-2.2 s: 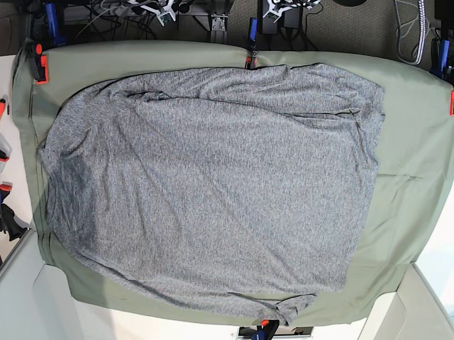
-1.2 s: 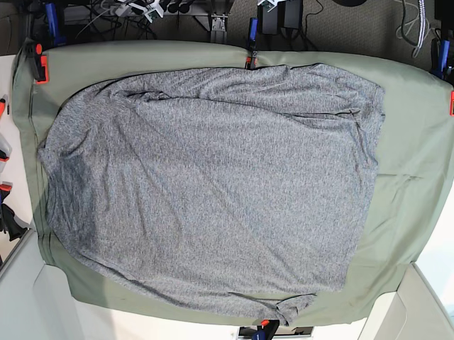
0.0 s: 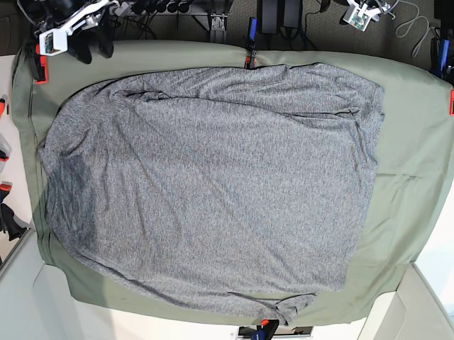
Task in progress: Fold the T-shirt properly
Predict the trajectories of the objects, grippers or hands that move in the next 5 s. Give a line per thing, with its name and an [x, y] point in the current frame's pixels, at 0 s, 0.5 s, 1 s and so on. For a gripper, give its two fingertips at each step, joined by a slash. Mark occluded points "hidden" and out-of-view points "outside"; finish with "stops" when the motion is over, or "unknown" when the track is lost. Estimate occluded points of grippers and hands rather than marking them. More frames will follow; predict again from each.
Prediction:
grey long-sleeved T-shirt: [213, 183] [213, 183] [213, 183] [213, 184] [213, 184] [212, 187] [209, 198] [208, 203] stops
robot's left gripper: [341, 24]/[320, 13] [388, 76]/[362, 64] [386, 99]/[362, 91] [373, 101]/[353, 94] [363, 94]/[361, 94] [394, 93]/[393, 92] [385, 138]/[383, 137] [375, 139]/[358, 131] [403, 124]/[386, 118] [402, 117]/[380, 109] [371, 121]/[349, 107]
robot's right gripper: [105, 56]/[88, 61] [86, 95]/[64, 94] [89, 96]/[68, 93] [88, 104]/[67, 100] [89, 107]/[73, 103] [78, 103]/[77, 103] [59, 133]/[58, 133] [69, 148]/[67, 148] [46, 142]/[36, 137] [50, 151]/[33, 142] [56, 147]/[40, 137]

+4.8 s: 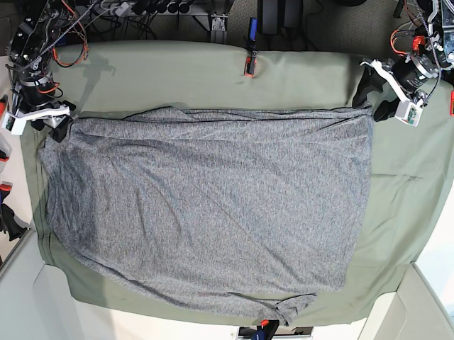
grey long-sleeved T-shirt: [209, 203] [209, 203] [209, 203] [206, 212] [206, 218] [206, 227] [206, 231] [206, 231] [206, 231] [206, 231] [210, 224]
robot's left gripper: [378, 117]/[356, 105] [353, 113]/[331, 96] [357, 110]/[356, 109] [388, 141]/[387, 140] [370, 172]/[369, 171] [366, 204]/[365, 203] [384, 211]/[373, 207] [368, 154]/[357, 151] [380, 155]/[364, 158] [376, 177]/[361, 183] [356, 179]/[351, 179]
robot's right gripper: [56, 147]/[40, 137] [59, 148]/[42, 138] [61, 143]/[60, 142] [46, 165]/[45, 165] [59, 192]/[59, 192] [59, 210]/[58, 210] [60, 215]/[46, 204] [54, 179]/[40, 168] [61, 184]/[48, 172] [72, 192]/[58, 180] [82, 196]/[67, 185]

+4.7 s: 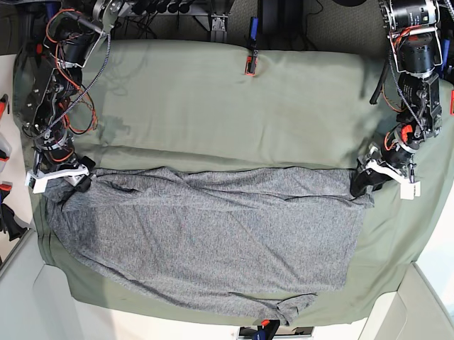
grey long-sleeved T-shirt: [206, 232] [212, 220] [219, 208] [223, 189] [223, 165] stops
robot's left gripper: [368, 181]/[351, 184] [354, 178]/[352, 178] [386, 170]/[384, 169] [419, 127]/[417, 126] [409, 113]/[407, 112] [414, 113]/[397, 107] [434, 122]/[417, 118] [432, 143]/[414, 139] [416, 173]/[398, 169] [411, 209]/[394, 210] [379, 212]/[363, 213]
robot's right gripper: [82, 196]/[67, 185] [72, 191]/[72, 190] [65, 184]/[64, 184] [69, 133]/[68, 132] [68, 106]/[68, 106] [72, 108]/[56, 105] [32, 119]/[16, 114] [41, 192]/[24, 187] [100, 197]/[83, 195] [110, 197]/[93, 195] [110, 197]/[93, 194]

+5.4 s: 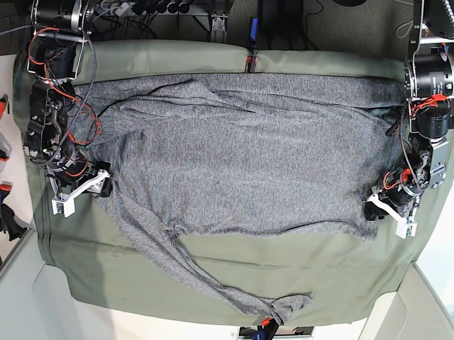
grey long-sleeved T-shirt: [223, 163] [225, 163] [226, 163] [227, 153] [222, 145] [219, 142] stops
robot's left gripper: [373, 213]/[364, 213] [374, 225]/[373, 225] [383, 222]/[381, 222] [402, 206]/[401, 206] [411, 184]/[409, 183] [406, 163]/[405, 162] [412, 165]/[399, 158] [411, 163]/[399, 155] [409, 147]/[397, 140] stops
robot's right gripper: [110, 198]/[93, 195] [100, 200]/[100, 200] [93, 202]/[93, 202] [80, 182]/[79, 182] [74, 167]/[73, 167] [69, 157]/[69, 157] [82, 161]/[61, 159] [96, 227]/[73, 223] [166, 233]/[143, 235] [169, 225]/[148, 226] [158, 226]/[156, 226]

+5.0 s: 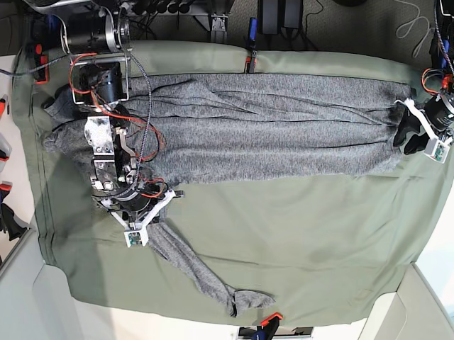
grey long-sleeved T-shirt: [220, 140] [223, 134] [223, 133] [223, 132] [223, 132] [227, 131] [231, 127] stops
robot's left gripper: [409, 150]/[396, 143] [408, 150]/[396, 143] [405, 170]/[388, 159] [404, 167]/[387, 156] [404, 167]/[387, 156] [404, 167]/[387, 156] [403, 174]/[385, 163] [341, 211]/[320, 197] [270, 230]/[250, 222] [261, 216]/[241, 207] [256, 226]/[254, 226]
robot's right gripper: [158, 226]/[156, 226] [162, 196]/[160, 196] [175, 168]/[155, 172] [178, 235]/[152, 236] [185, 223]/[161, 224] [229, 226]/[227, 227] [267, 175]/[252, 182] [197, 210]/[168, 218] [102, 179]/[80, 177] [102, 178]/[80, 175] [110, 178]/[88, 174]

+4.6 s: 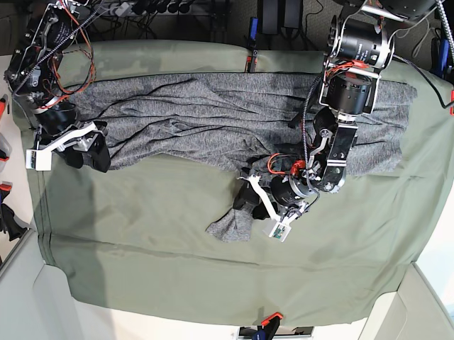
robot's left gripper: [258, 215]/[238, 205] [263, 236]/[261, 235] [317, 191]/[315, 190] [359, 155]/[357, 155] [365, 145]/[341, 141] [364, 159]/[340, 154] [388, 146]/[364, 143] [434, 138]/[413, 141] [428, 98]/[412, 101] [408, 98]/[391, 100] [404, 122]/[386, 124]

